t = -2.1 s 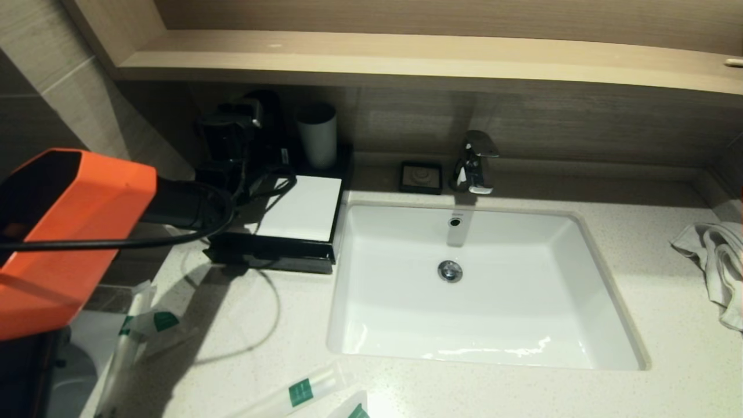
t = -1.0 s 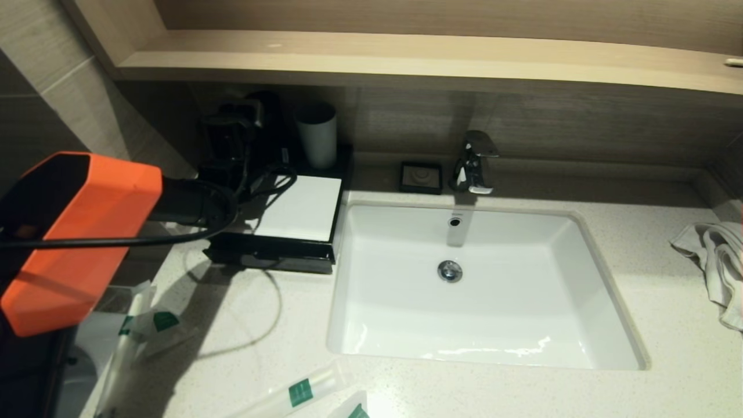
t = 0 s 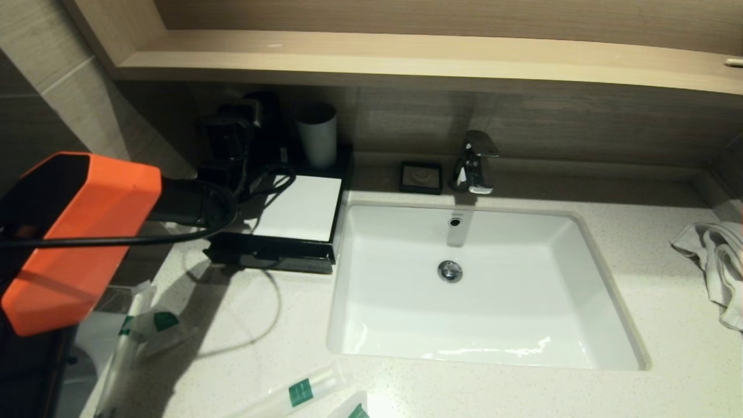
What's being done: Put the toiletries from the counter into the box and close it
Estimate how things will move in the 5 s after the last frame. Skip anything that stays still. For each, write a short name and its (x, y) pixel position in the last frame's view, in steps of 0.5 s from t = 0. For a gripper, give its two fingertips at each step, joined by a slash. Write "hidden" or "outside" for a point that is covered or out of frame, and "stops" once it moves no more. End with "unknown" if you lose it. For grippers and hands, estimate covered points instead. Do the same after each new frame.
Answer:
robot's left gripper: (259, 137)/(289, 138) (253, 136)/(294, 138) (246, 140)/(292, 141) (231, 140)/(282, 141) (204, 159)/(263, 160) (163, 188)/(216, 189) (141, 231)/(143, 231) (139, 280)/(141, 280) (144, 298)/(146, 298) (131, 311)/(174, 304) (123, 323)/(186, 312)

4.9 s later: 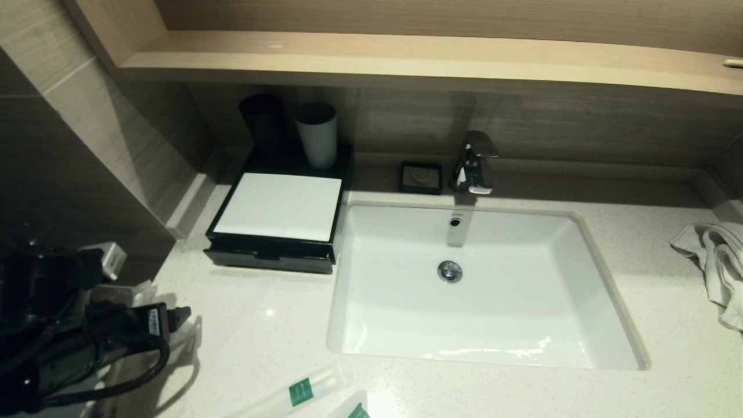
small toiletry packet with green label: (163, 330) (163, 330) (163, 330) (160, 325) (151, 315) (146, 310) (155, 322) (158, 342) (159, 357) (160, 364) (162, 366)
robot's left gripper: (124, 321)/(185, 310) (120, 330)/(188, 316) (130, 328)/(179, 318) (153, 323)/(155, 322) (148, 311)/(150, 310) (145, 302)/(148, 302) (159, 310)/(161, 309) (167, 328)/(169, 328) (165, 337)/(167, 337) (165, 344)/(167, 344) (166, 349)/(168, 349)

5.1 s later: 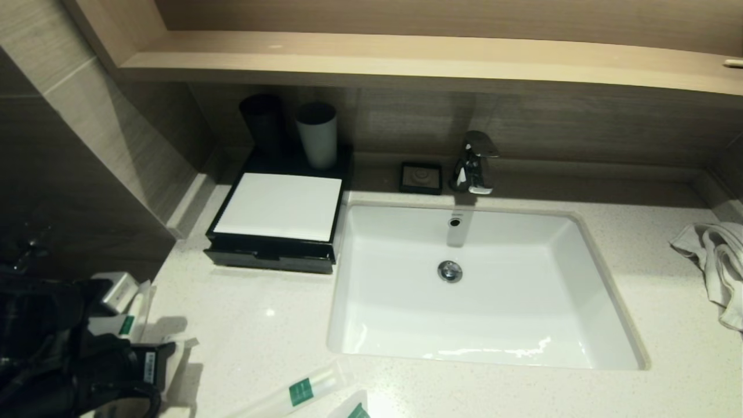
robot's left gripper: (167, 346)/(169, 346) (168, 340)/(171, 340) (152, 351)/(185, 354) (144, 316)/(199, 320) (171, 257)/(216, 261) (232, 238)/(234, 239) (238, 256)/(239, 256) (244, 258)/(245, 258) (252, 260)/(253, 260) (257, 260)/(258, 261) (261, 258)/(263, 258)

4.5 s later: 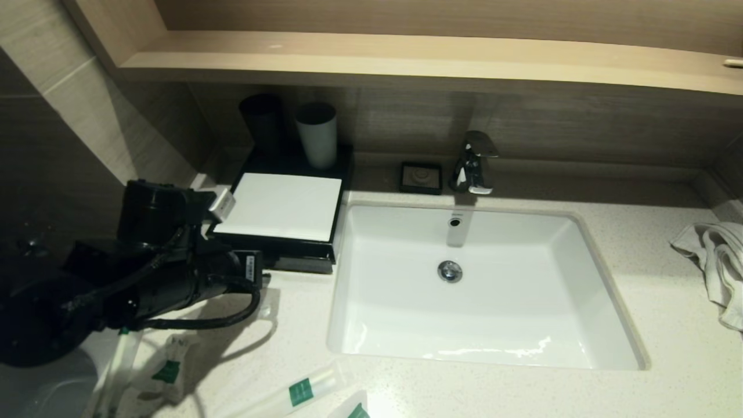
robot's left gripper: (257, 261)/(258, 261) (262, 258)/(263, 258) (263, 257)/(265, 257) (260, 261)/(261, 262) (260, 252)/(261, 252) (260, 259)/(261, 259) (262, 259)/(263, 259) (266, 255)/(268, 255) (270, 251)/(272, 251) (273, 250)/(274, 250) (276, 249)/(277, 249)

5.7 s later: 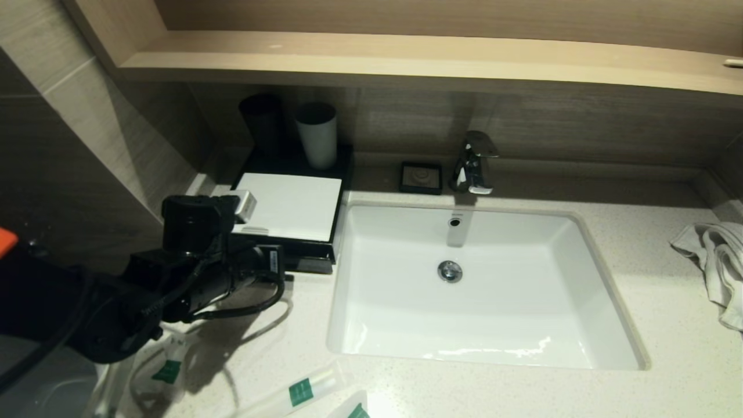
black box drawer: (273, 238) (271, 243) (269, 248) (267, 257) (265, 264) (262, 271) (260, 278) stops
robot's left gripper: (277, 250)/(278, 250) (275, 255)/(276, 255) (271, 263)/(272, 264) (266, 273)/(267, 273) (262, 281)/(263, 282) (257, 289)/(258, 290) (253, 300)/(254, 301) (250, 305)/(252, 305) (249, 297)/(250, 297) (241, 281)/(242, 281) (206, 308)/(208, 308)

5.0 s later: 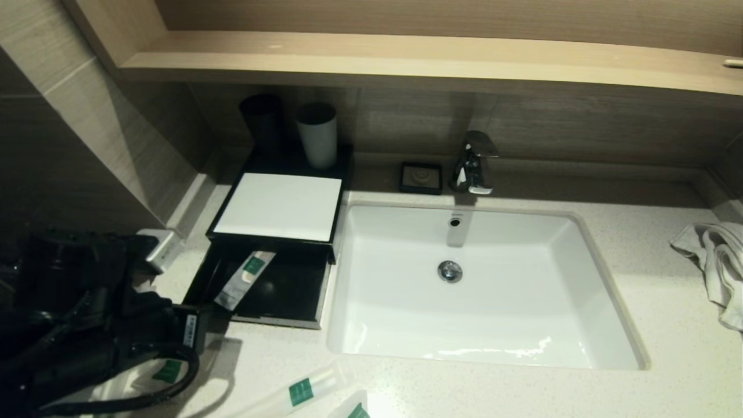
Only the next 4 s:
small toiletry packet with green label: (164, 370) (167, 370) (169, 370) (171, 370) (172, 370) (172, 369) (165, 360) (155, 344) (153, 272)
robot's left gripper: (206, 308)/(208, 308) (171, 331)/(174, 331) (146, 335)/(191, 344) (134, 348)/(195, 361) (134, 355)/(199, 368) (141, 357)/(195, 367) (167, 362)/(169, 363) (156, 342)/(158, 343) (162, 268)/(164, 268)

